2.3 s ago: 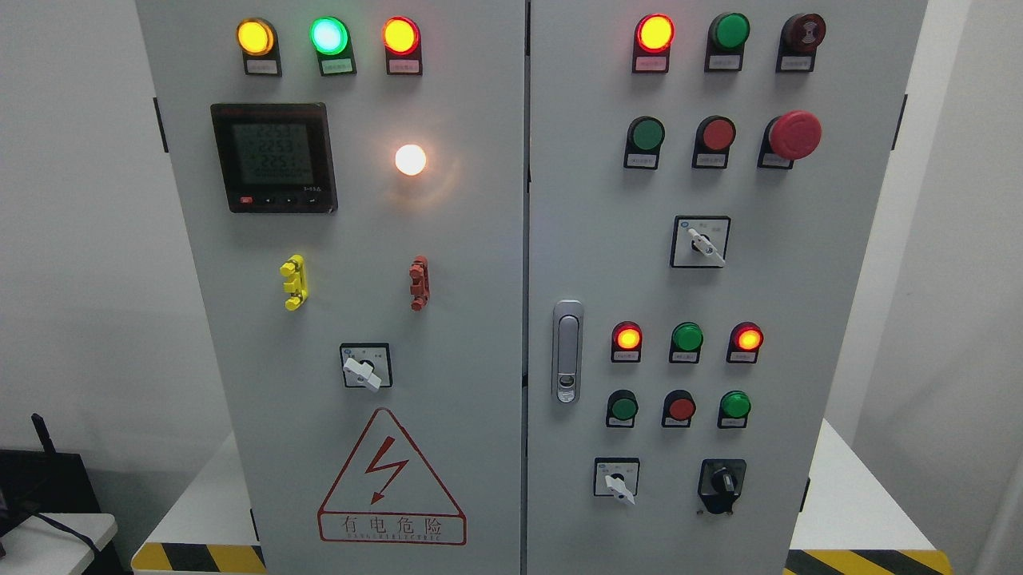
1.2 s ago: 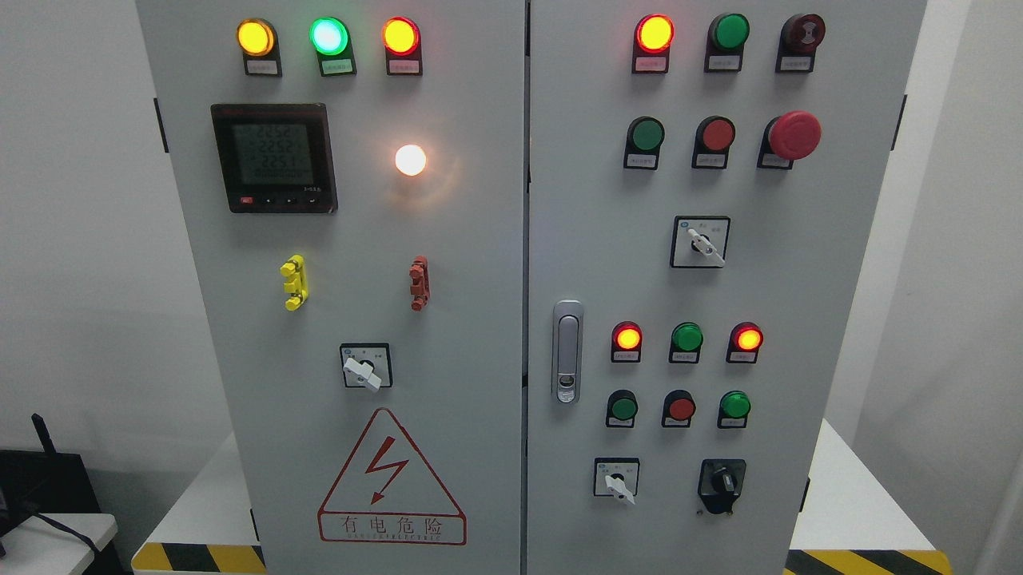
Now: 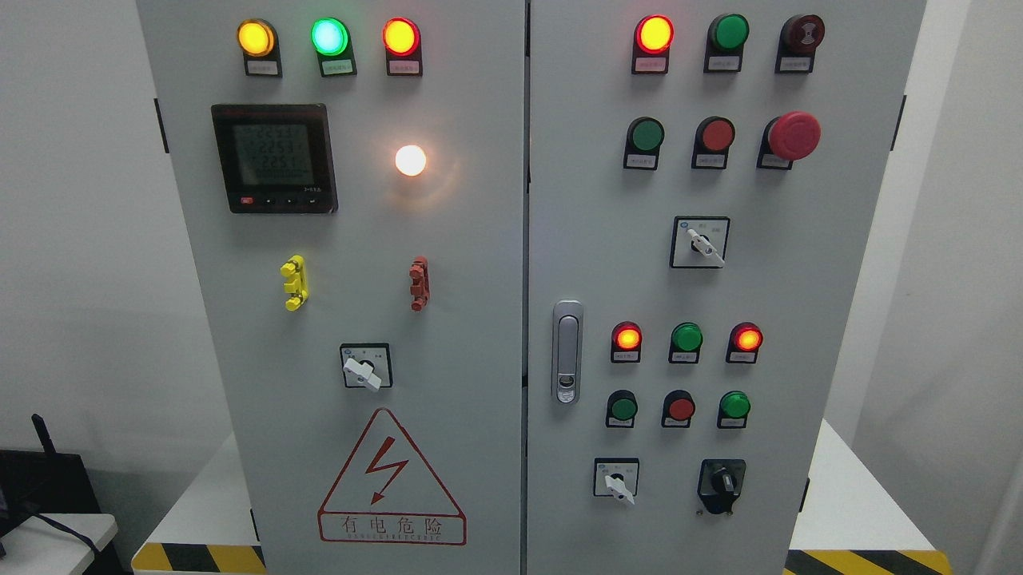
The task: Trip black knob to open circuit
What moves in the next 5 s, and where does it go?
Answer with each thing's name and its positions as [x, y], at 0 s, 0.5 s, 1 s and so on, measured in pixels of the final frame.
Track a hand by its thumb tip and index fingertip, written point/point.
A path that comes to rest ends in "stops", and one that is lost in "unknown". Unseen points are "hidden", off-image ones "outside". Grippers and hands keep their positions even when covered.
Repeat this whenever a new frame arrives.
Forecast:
right robot hand: outside outside outside outside outside outside [767, 563]/[791, 550] [749, 541]/[771, 528] [739, 532]/[760, 519] [733, 528]/[754, 516] [726, 525]/[749, 515]

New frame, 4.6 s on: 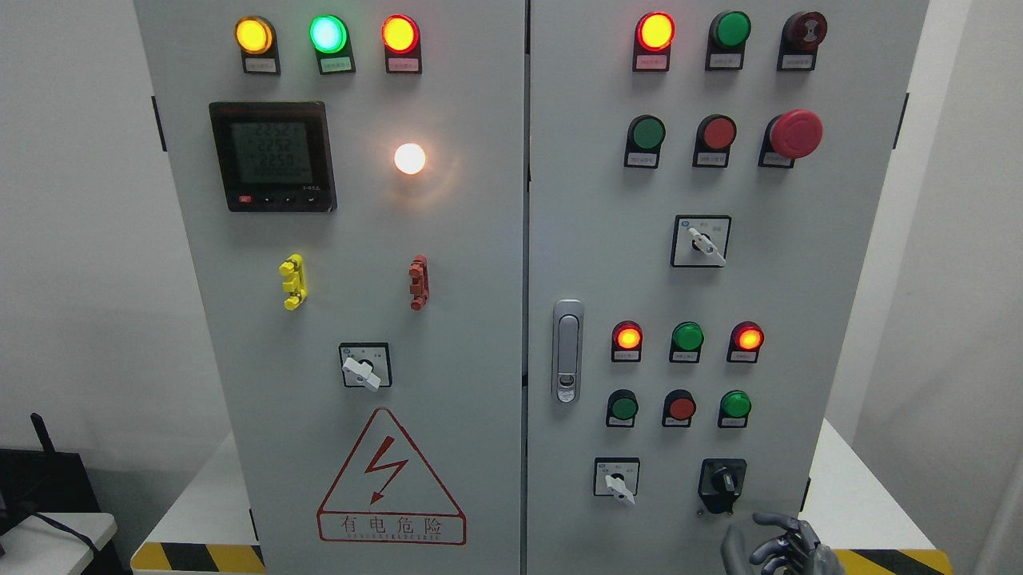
right robot hand: [732, 527]/[753, 516] [724, 524]/[748, 514] [716, 515]/[743, 505] [710, 508]/[737, 498] [712, 506]/[737, 496] stops

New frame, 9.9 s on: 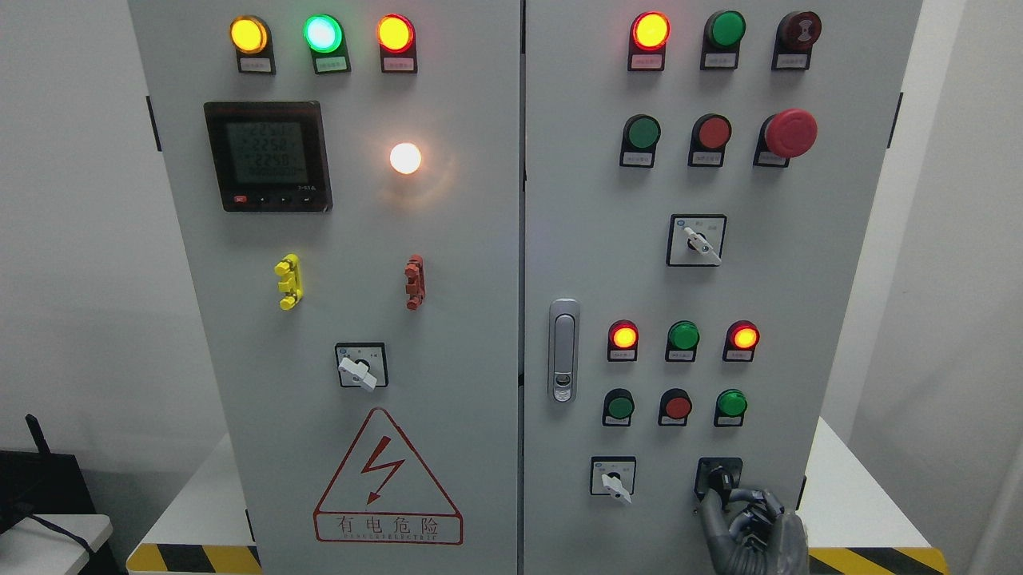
black rotary knob: [721, 482] [718, 481] [715, 480] [711, 479] [710, 479] [709, 478] [707, 478] [705, 477] stops
right robot hand: [710, 490]/[727, 494] [705, 489]/[725, 492] [700, 488]/[723, 491] [695, 487]/[721, 490] [693, 486]/[720, 490] [692, 486]/[719, 490] [691, 485]/[717, 489] [690, 483]/[715, 488] stops

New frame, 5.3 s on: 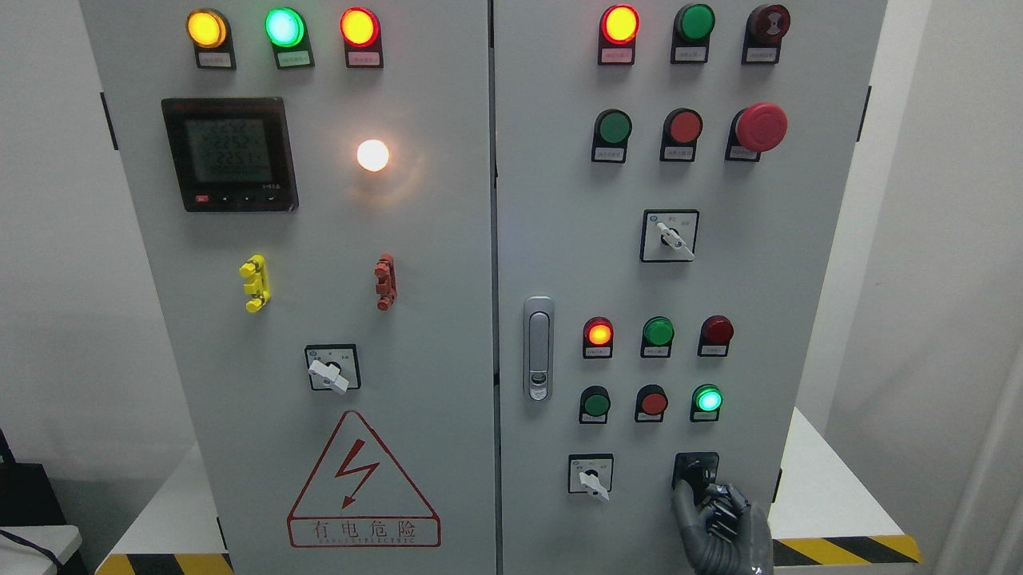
robot's right hand: [677, 518] [675, 519] [674, 518] [677, 517] [679, 517] [681, 517] [683, 517] [686, 517] [687, 517] [693, 517] [700, 516]

